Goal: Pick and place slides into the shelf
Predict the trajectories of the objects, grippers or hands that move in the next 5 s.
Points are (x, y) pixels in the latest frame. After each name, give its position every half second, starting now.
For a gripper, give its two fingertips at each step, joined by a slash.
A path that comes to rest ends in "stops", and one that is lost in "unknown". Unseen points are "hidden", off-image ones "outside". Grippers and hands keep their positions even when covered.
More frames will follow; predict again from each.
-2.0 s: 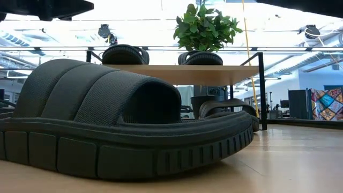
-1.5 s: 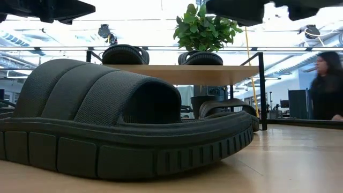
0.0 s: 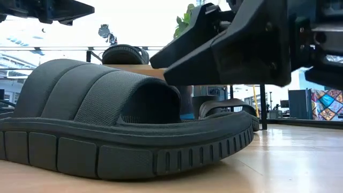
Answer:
black slide sandal: (119, 123) (112, 122) (82, 118) (76, 113) (74, 107) (69, 114) (68, 113) (85, 100) (122, 87) (158, 74) (170, 81)
robot's left gripper: (94, 8)/(94, 8) (94, 8)/(94, 8) (94, 8)/(94, 8) (66, 46)/(66, 46) (53, 82)/(53, 82) (48, 83)/(48, 83) (67, 90)/(67, 90) (81, 98)/(81, 98) (55, 72)/(53, 71) (67, 32)/(66, 31) (70, 33)/(68, 32)
robot's right gripper: (167, 70)/(158, 61) (169, 90)/(157, 75) (130, 87)/(133, 68) (127, 82)/(131, 63) (124, 77)/(129, 60) (123, 83)/(126, 65) (119, 87)/(121, 72) (120, 86)/(121, 79) (149, 78)/(149, 78) (190, 56)/(190, 56) (195, 65)/(195, 65)

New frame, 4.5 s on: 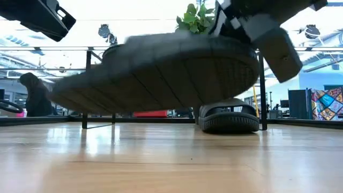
black slide sandal: (158, 74) (170, 81) (173, 99) (171, 105) (162, 114) (158, 118) (158, 118) (158, 118) (158, 118) (155, 118) (143, 118)
robot's left gripper: (67, 32)/(66, 31) (70, 33)/(68, 32) (70, 33)/(69, 33) (70, 34)/(69, 33) (67, 33)/(66, 32) (63, 32)/(61, 31) (103, 33)/(102, 32) (167, 45)/(167, 45) (185, 63)/(188, 64) (182, 81)/(190, 95) (158, 92)/(161, 108)
robot's right gripper: (190, 56)/(190, 56) (195, 65)/(195, 65) (196, 85)/(196, 85) (198, 100)/(198, 100) (184, 102)/(185, 98) (186, 88)/(185, 83) (204, 1)/(203, 1) outside outside outside outside

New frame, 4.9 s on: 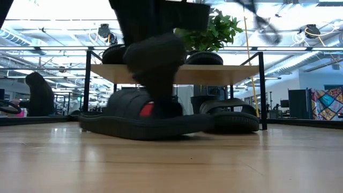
black slide sandal: (145, 118) (134, 117) (132, 117) (132, 117) (132, 117) (132, 117) (132, 117) (132, 117) (134, 106) (143, 58) (107, 75)
robot's left gripper: (167, 95)/(173, 112) (150, 95)/(152, 107) (142, 105)/(142, 106) (129, 56)/(127, 60) (95, 21)/(93, 22) (89, 50)/(87, 46) (93, 80)/(86, 65) (110, 103)/(103, 83) (132, 107)/(131, 99) (105, 26)/(104, 25) (79, 50)/(79, 50)

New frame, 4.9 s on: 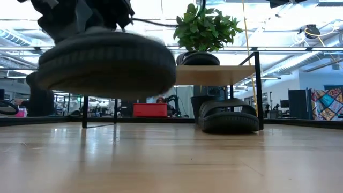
black slide sandal: (107, 64) (108, 119) (125, 120) (128, 119) (121, 120) (121, 120) (121, 120) (121, 120) (121, 121) (132, 119) (120, 117)
robot's left gripper: (83, 40)/(82, 40) (92, 105)/(92, 105) (119, 123)/(103, 110) (136, 96)/(100, 69) (138, 52)/(104, 23) outside (142, 44)/(134, 50) (142, 53)/(115, 74) (156, 85)/(134, 120) (151, 81)/(134, 116) (145, 84)/(134, 115)

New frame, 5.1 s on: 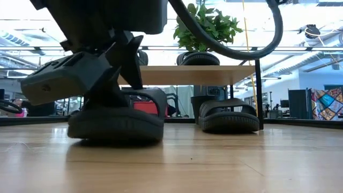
black slide sandal: (118, 117) (118, 107) (142, 100) (146, 113) (146, 116) stops
robot's left gripper: (141, 91)/(130, 116) (133, 100)/(133, 100) (152, 87)/(152, 87) (154, 105)/(154, 106) (151, 112)/(150, 125) (149, 76)/(146, 93) (96, 89)/(94, 91) (120, 105)/(120, 105) (133, 91)/(133, 91) (138, 118)/(138, 118) (130, 76)/(130, 76)

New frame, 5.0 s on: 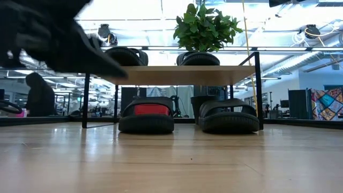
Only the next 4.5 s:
black slide sandal: (124, 57) (124, 57) (124, 57) (124, 57) (124, 57) (126, 57) (128, 57) (127, 55) (124, 53) (122, 50)
robot's left gripper: (130, 76)/(130, 76) (101, 7)/(101, 7) (93, 27)/(93, 27) (94, 49)/(94, 49) (92, 64)/(92, 64) (93, 66)/(93, 66) (94, 73)/(94, 73) (98, 73)/(98, 73) (98, 78)/(98, 78) (98, 79)/(98, 79)
robot's right gripper: outside outside (259, 34)/(259, 34) (261, 47)/(261, 47) (261, 50)/(261, 50) (260, 56)/(260, 56) (254, 63)/(254, 63) (252, 67)/(252, 67) (252, 67)/(252, 67) (256, 64)/(256, 64)

